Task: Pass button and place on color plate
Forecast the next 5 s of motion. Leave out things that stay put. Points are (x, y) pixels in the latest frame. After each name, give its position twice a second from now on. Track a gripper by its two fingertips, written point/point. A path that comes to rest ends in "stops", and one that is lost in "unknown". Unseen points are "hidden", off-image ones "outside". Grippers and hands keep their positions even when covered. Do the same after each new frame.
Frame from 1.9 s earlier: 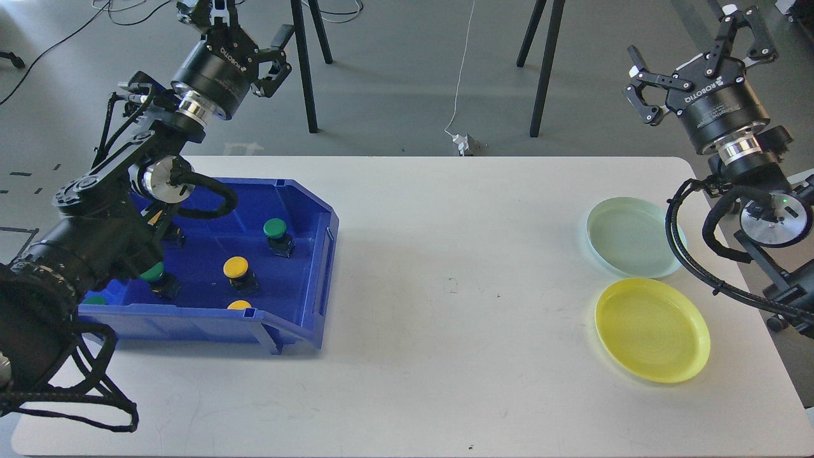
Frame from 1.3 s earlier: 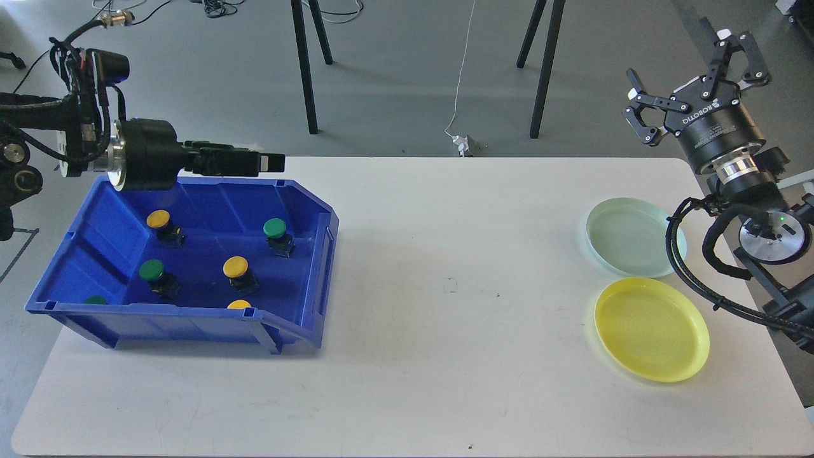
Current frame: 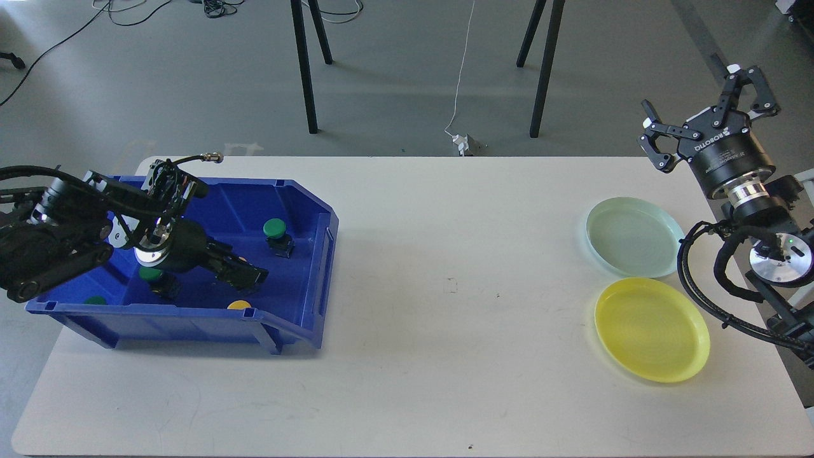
yellow push button: (239, 275) (239, 275) (242, 275) (243, 275) (232, 225) (358, 133) (470, 140) (483, 140) stops
robot's left gripper: (258, 275)/(223, 253) (257, 274)/(230, 259) (251, 274)/(227, 261) (241, 273)/(239, 272) (226, 219)/(223, 218) (331, 111)/(330, 114) (460, 135)/(459, 140) stops
robot's right gripper: (713, 55)/(648, 98) (712, 64)/(649, 106) (713, 69)/(649, 110) (713, 73)/(650, 114) (730, 71)/(664, 110) (712, 77)/(652, 125) (602, 97)/(556, 152) (533, 103)/(484, 157) (528, 101)/(476, 153) (525, 105)/(471, 158) (506, 109)/(475, 140)

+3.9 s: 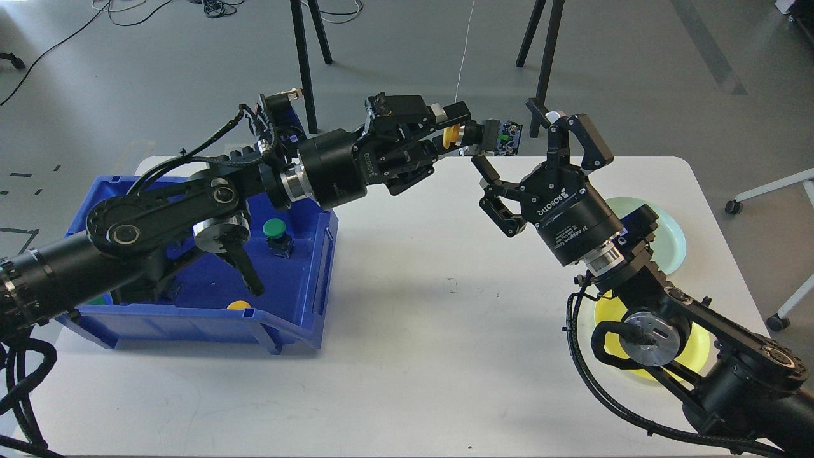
yellow push button: (483, 137) (483, 137) (482, 137) (482, 137) (485, 138) (541, 140) (661, 252) (703, 319) (690, 317) (669, 346) (666, 352)
robot's left gripper: (464, 131)/(464, 136) (464, 131)/(463, 136) (464, 132)/(463, 137) (464, 133)/(464, 138) (462, 120)/(460, 153) (458, 113)/(456, 156) (457, 113)/(455, 157) (409, 78)/(403, 117) (236, 199)/(203, 190) (172, 232)/(134, 221) (157, 268)/(118, 257)
robot's right gripper: (528, 100)/(477, 153) (525, 105)/(472, 158) (508, 108)/(475, 142) (496, 116)/(481, 131) (493, 121)/(486, 128) (517, 130)/(511, 137) (689, 237)/(681, 239) (719, 328)/(702, 329) (715, 311)/(673, 316) (724, 313)/(661, 319) (722, 313)/(659, 319)

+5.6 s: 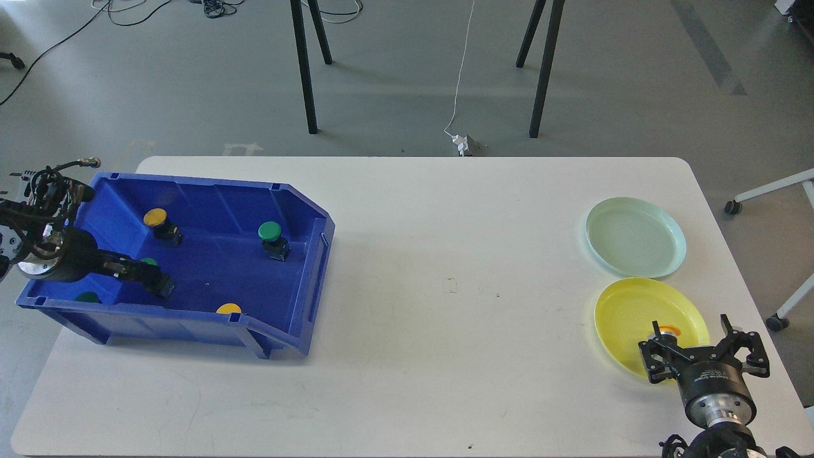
green push button: (154, 277) (154, 277) (154, 277) (155, 280) (203, 198) (427, 132) (464, 131) (466, 131) (466, 131) (547, 166) (660, 215)
robot's left gripper: (147, 274)/(109, 264) (161, 271)/(126, 262) (153, 272)/(126, 266) (142, 278)/(140, 277) (193, 179)/(191, 179) (412, 122)/(411, 124) (444, 134)/(444, 136) (444, 134)/(444, 136) (446, 130)/(444, 140) (444, 114)/(436, 153) (444, 114)/(437, 154)
robot's right gripper: (722, 314)/(659, 320) (726, 315)/(662, 320) (726, 316)/(662, 321) (727, 316)/(664, 321) (743, 246)/(676, 261) (637, 150)/(586, 192) (516, 96)/(480, 149) (493, 95)/(470, 129) (473, 114)/(471, 117) (494, 128)/(494, 129) (683, 217)/(683, 217)

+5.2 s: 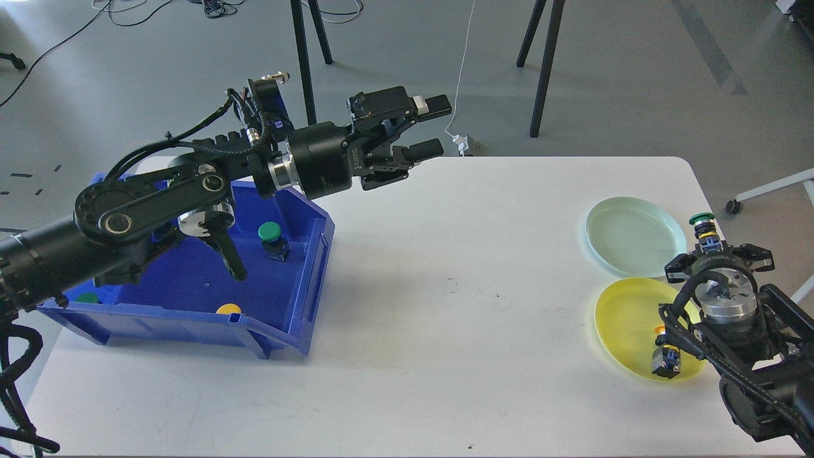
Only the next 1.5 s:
green push button: (707, 235) (670, 235) hidden (658, 243)
robot's left gripper: (444, 115)/(437, 154) (444, 115)/(437, 154) (434, 108)/(428, 148) (264, 79)/(285, 130)
robot's right gripper: (712, 241)/(712, 241) (683, 238)/(656, 247) (670, 190)/(621, 216) (670, 72)/(611, 123)

